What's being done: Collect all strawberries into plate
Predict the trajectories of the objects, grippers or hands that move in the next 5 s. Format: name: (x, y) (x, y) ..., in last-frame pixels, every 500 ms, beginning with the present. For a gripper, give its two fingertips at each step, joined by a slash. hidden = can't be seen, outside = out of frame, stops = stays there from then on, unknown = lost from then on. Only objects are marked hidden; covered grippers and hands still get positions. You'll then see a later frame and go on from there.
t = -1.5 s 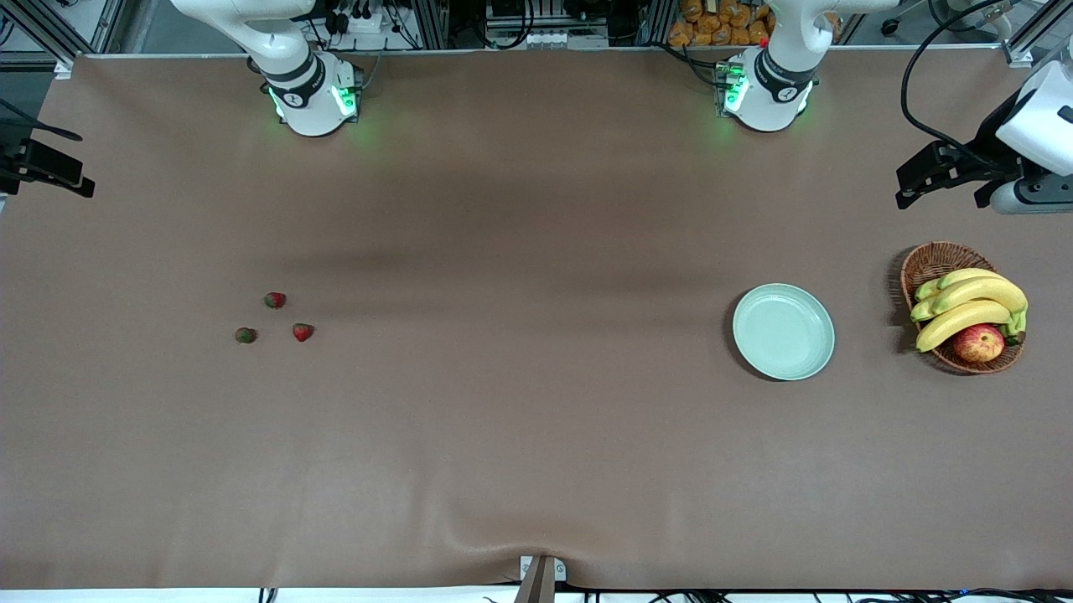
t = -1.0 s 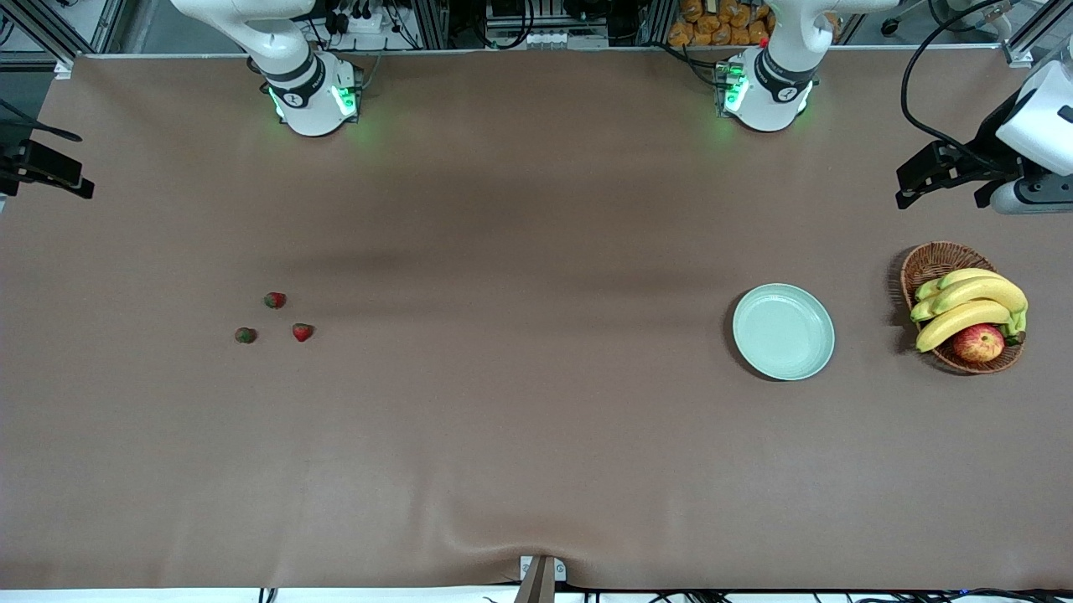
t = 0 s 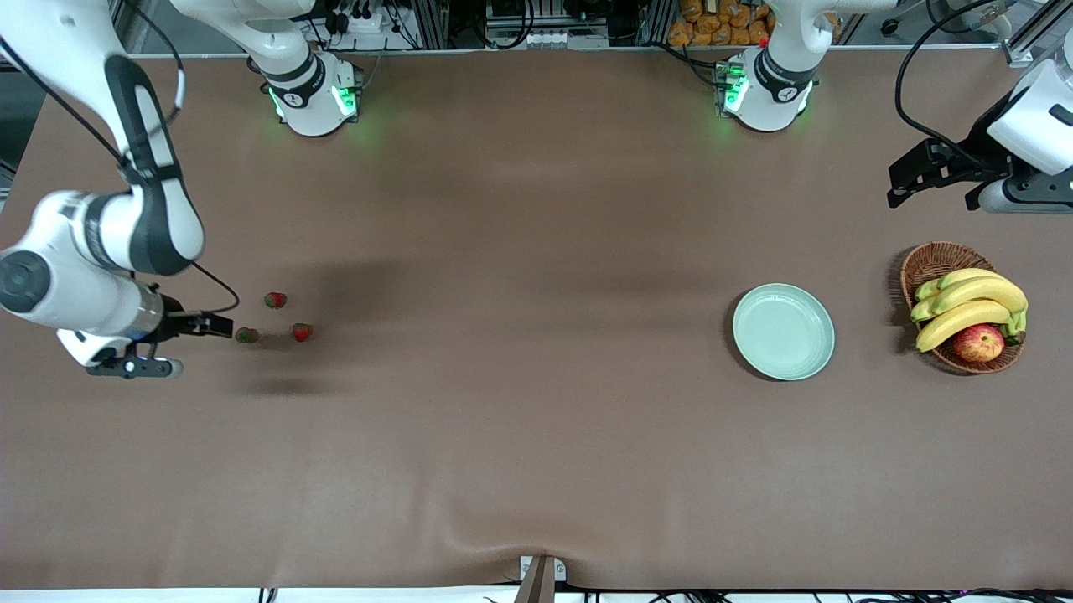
dark greenish strawberry: (245, 335) (245, 335) (245, 335) (245, 335) hidden hidden hidden hidden hidden (595, 290) (595, 290)
robot's left gripper: (892, 203)/(964, 204) (885, 202)/(957, 204) (894, 202)/(966, 204) (889, 193)/(960, 195) (866, 203)/(936, 207) (830, 220)/(898, 226) (774, 243)/(837, 245) (731, 254)/(787, 253) (662, 269)/(713, 265) (594, 289)/(638, 275) (594, 308)/(629, 285)
robot's right gripper: (179, 331)/(227, 332) (201, 339)/(245, 341) (215, 338)/(252, 340) (234, 333)/(254, 334) (250, 363)/(265, 364) (381, 351)/(395, 349) (524, 301)/(539, 300) (561, 292)/(578, 291) (524, 321)/(563, 322) (386, 344)/(426, 352) (286, 342)/(332, 347)

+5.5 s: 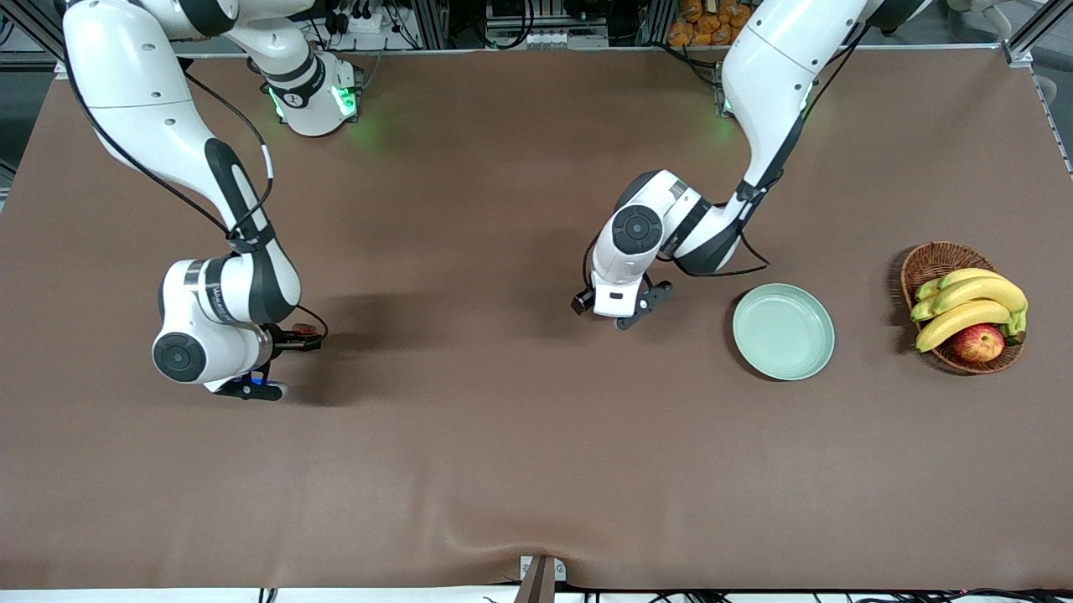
red strawberry: (302, 332) (302, 332) (302, 332) hidden hidden hidden (605, 293) hidden hidden hidden hidden
robot's left gripper: (584, 307)/(613, 282) (588, 299)/(599, 289) (625, 339)/(635, 329) (738, 362)/(752, 354) (783, 349)/(806, 339) (753, 342)/(796, 325) (717, 328)/(759, 309) (655, 311)/(698, 294) (597, 294)/(640, 283) (579, 299)/(616, 288) (588, 298)/(609, 291)
robot's right gripper: (270, 333)/(313, 338) (283, 328)/(312, 331) (294, 336)/(309, 338) (399, 340)/(412, 343) (522, 305)/(535, 308) (574, 284)/(587, 286) (560, 298)/(588, 305) (455, 334)/(490, 348) (288, 351)/(330, 358) (243, 337)/(283, 342) (243, 313)/(282, 319)

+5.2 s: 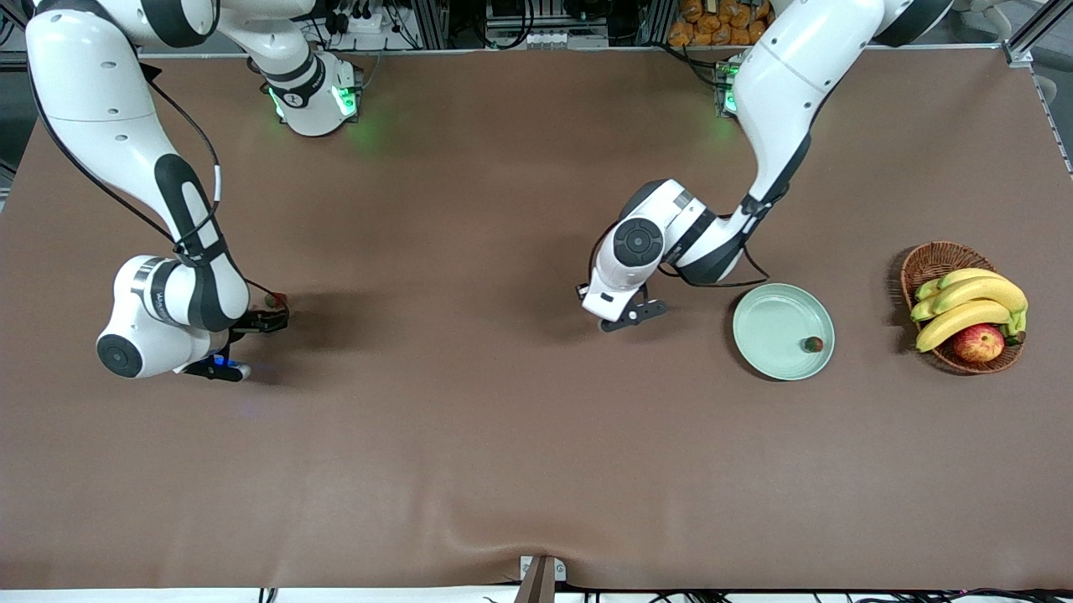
red strawberry with green top: (275, 300) (275, 300) (290, 324) hidden hidden hidden hidden (518, 368) stops
robot's left gripper: (598, 295)/(611, 290) (693, 314)/(708, 307) (802, 343)/(817, 338) (782, 351)/(818, 341) (737, 342)/(782, 329) (662, 318)/(705, 302) (611, 318)/(651, 298) (586, 340)/(624, 318) (558, 356)/(594, 333) (518, 369)/(555, 348) (505, 373)/(549, 370)
robot's right gripper: (247, 307)/(284, 313) (263, 296)/(282, 299) (282, 323)/(295, 324) (439, 335)/(451, 340) (529, 335)/(538, 341) (552, 348)/(563, 353) (553, 342)/(575, 352) (528, 352)/(551, 366) (422, 349)/(453, 370) (272, 329)/(312, 345) (170, 301)/(222, 307)

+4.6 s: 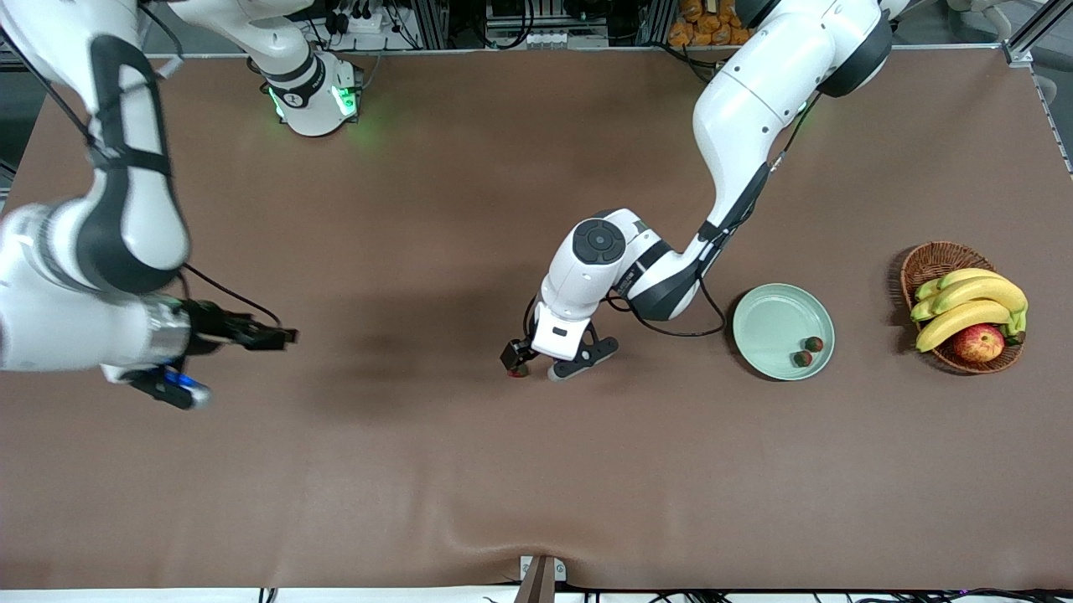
red strawberry with green top: (518, 368) (518, 368) (518, 368) (518, 368) (518, 370) (535, 380) (617, 385) hidden hidden hidden hidden
robot's left gripper: (513, 370)/(552, 351) (501, 370)/(545, 369) (501, 370)/(540, 379) (499, 370)/(530, 381) (503, 373)/(525, 381) (513, 387)/(528, 392) (620, 389)/(636, 393) (728, 356)/(745, 357) (754, 336)/(771, 336) (761, 335)/(808, 331) (792, 309)/(848, 305)
robot's right gripper: (255, 321)/(296, 336) (158, 299)/(211, 303) (100, 284)/(156, 285) (53, 262)/(116, 262) (47, 258)/(111, 258) (46, 258)/(111, 258) (52, 237)/(116, 238) (71, 231)/(132, 234) (62, 229)/(120, 236) (74, 232)/(133, 237) (61, 254)/(121, 259)

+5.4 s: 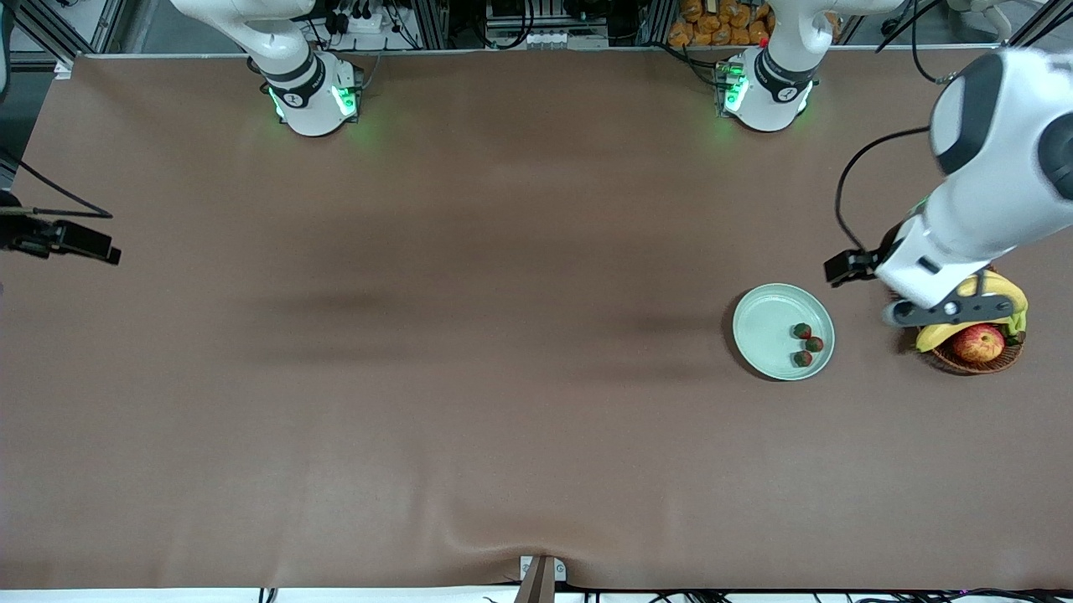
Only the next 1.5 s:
robot's left gripper: (834, 283)/(897, 278) (871, 252)/(940, 252) (890, 230)/(962, 230) (908, 217)/(978, 216)
robot's right gripper: (53, 252)/(116, 258) (40, 226)/(105, 231) stops

